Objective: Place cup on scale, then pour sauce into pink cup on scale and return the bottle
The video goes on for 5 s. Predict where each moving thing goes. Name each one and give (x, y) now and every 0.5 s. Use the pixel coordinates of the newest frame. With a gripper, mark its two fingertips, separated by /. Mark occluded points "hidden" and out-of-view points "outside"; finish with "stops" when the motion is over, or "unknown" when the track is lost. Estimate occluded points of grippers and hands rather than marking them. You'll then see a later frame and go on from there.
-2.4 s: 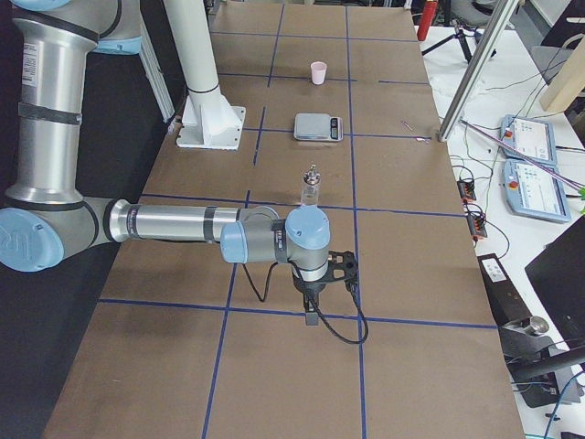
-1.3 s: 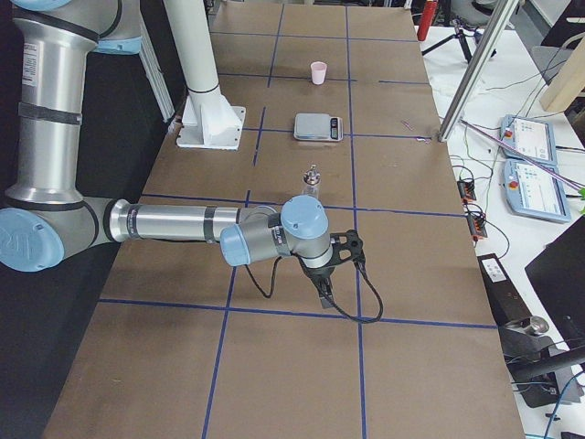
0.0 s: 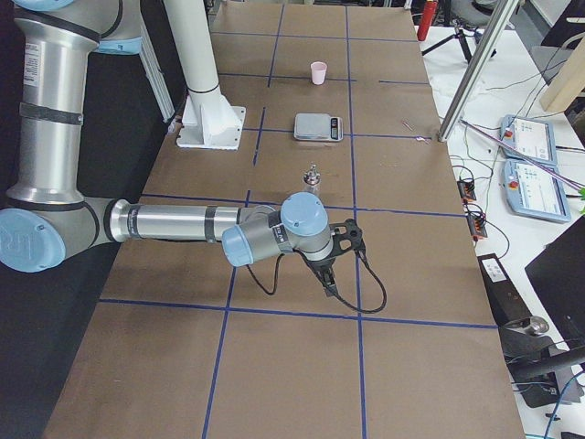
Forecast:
pink cup: (318, 72) (318, 72) (318, 72) (318, 72) (318, 72) (318, 72) (322, 77) (325, 84) (322, 95) (319, 107) (316, 115)
robot's left gripper: outside (349, 14)/(340, 18) (340, 34)/(335, 39) (327, 52)/(325, 57) (324, 58)/(322, 63) (319, 64)/(318, 68) (318, 68)/(318, 68) (327, 78)/(327, 78) (324, 92)/(324, 93) (320, 104)/(319, 104) (319, 107)/(318, 109)

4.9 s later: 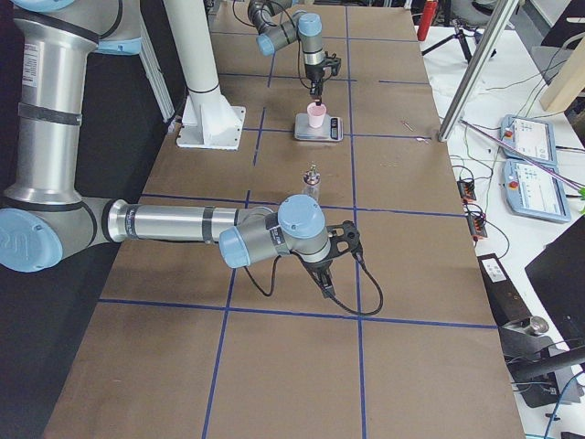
robot's left gripper: (319, 106)/(318, 107) (320, 106)/(319, 109) (331, 86)/(325, 95) (341, 45)/(331, 56) outside/(347, 8) outside outside/(326, 2) stops
robot's right gripper: (320, 259)/(329, 289) (320, 258)/(329, 289) (319, 256)/(328, 286) (315, 227)/(321, 256) (306, 181)/(308, 207) (293, 162)/(292, 184) (282, 161)/(279, 180) (285, 172)/(284, 191) (290, 184)/(290, 203) (298, 185)/(299, 204) (305, 182)/(305, 201)

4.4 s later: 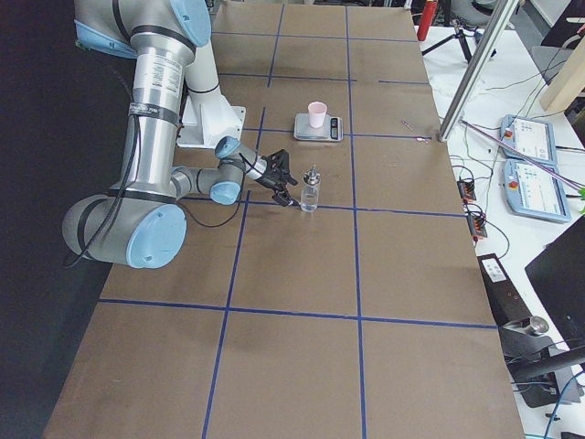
clear glass sauce bottle with metal spout: (310, 191) (310, 191) (310, 191) (310, 191) (310, 191) (311, 191) (312, 191) (314, 189) (315, 185) (321, 175) (327, 166)
robot's right gripper: (297, 185)/(297, 204) (304, 182)/(305, 201) (308, 181)/(309, 200) (312, 179)/(313, 197) (313, 179)/(314, 198) (314, 178)/(315, 196) (319, 176)/(320, 194) (323, 180)/(323, 194) (324, 175)/(325, 188) (326, 167)/(328, 179) (335, 156)/(339, 165)

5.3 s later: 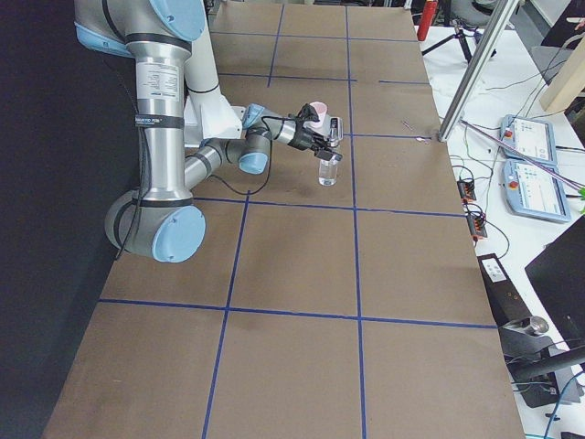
clear glass sauce bottle with metal spout: (330, 161) (333, 140) (334, 125) (334, 125) (334, 125) (334, 122) (334, 118) (334, 114) stops
robot's right gripper: (337, 149)/(341, 158) (342, 127)/(348, 129) (338, 115)/(345, 114) (334, 117)/(341, 110) (336, 120)/(342, 111) (339, 124)/(344, 111) (338, 119)/(342, 104) stops

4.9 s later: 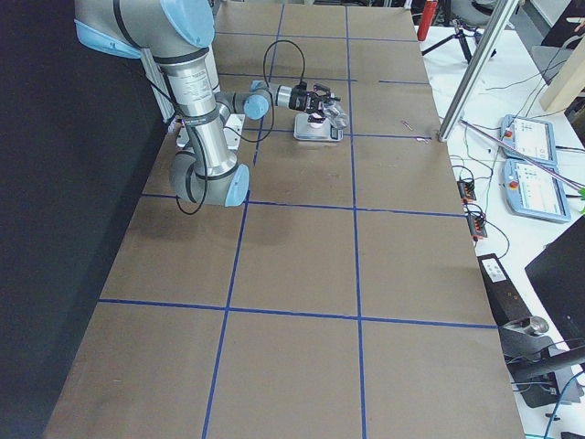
clear glass sauce bottle with metal spout: (334, 112) (334, 112) (333, 113) (332, 114) (330, 116) (327, 116) (322, 115) (317, 126) (312, 152) (311, 166) (311, 173)
robot's right gripper: (337, 117)/(341, 102) (337, 117)/(341, 101) (337, 116)/(341, 101) (336, 112)/(340, 98) (333, 111)/(338, 103) (328, 98)/(333, 99) (329, 92)/(332, 99) (324, 120)/(326, 129) (321, 143)/(321, 154) (320, 164)/(320, 176) (321, 169)/(321, 181)

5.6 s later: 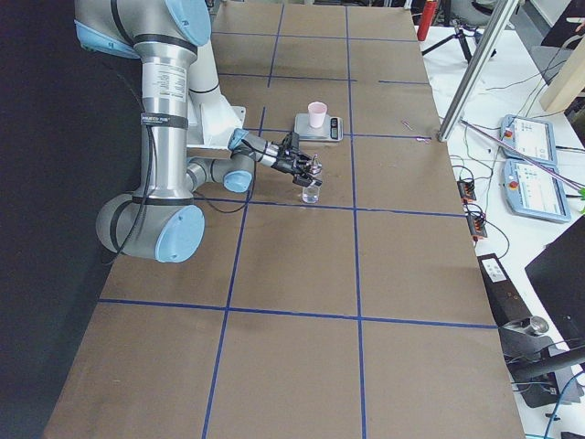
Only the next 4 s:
robot's right gripper: (321, 172)/(321, 184) (320, 170)/(320, 185) (319, 168)/(320, 185) (316, 168)/(316, 185) (302, 170)/(304, 187) (298, 179)/(300, 195) (293, 198)/(297, 215) (302, 215)/(308, 232) (312, 241)/(319, 261)

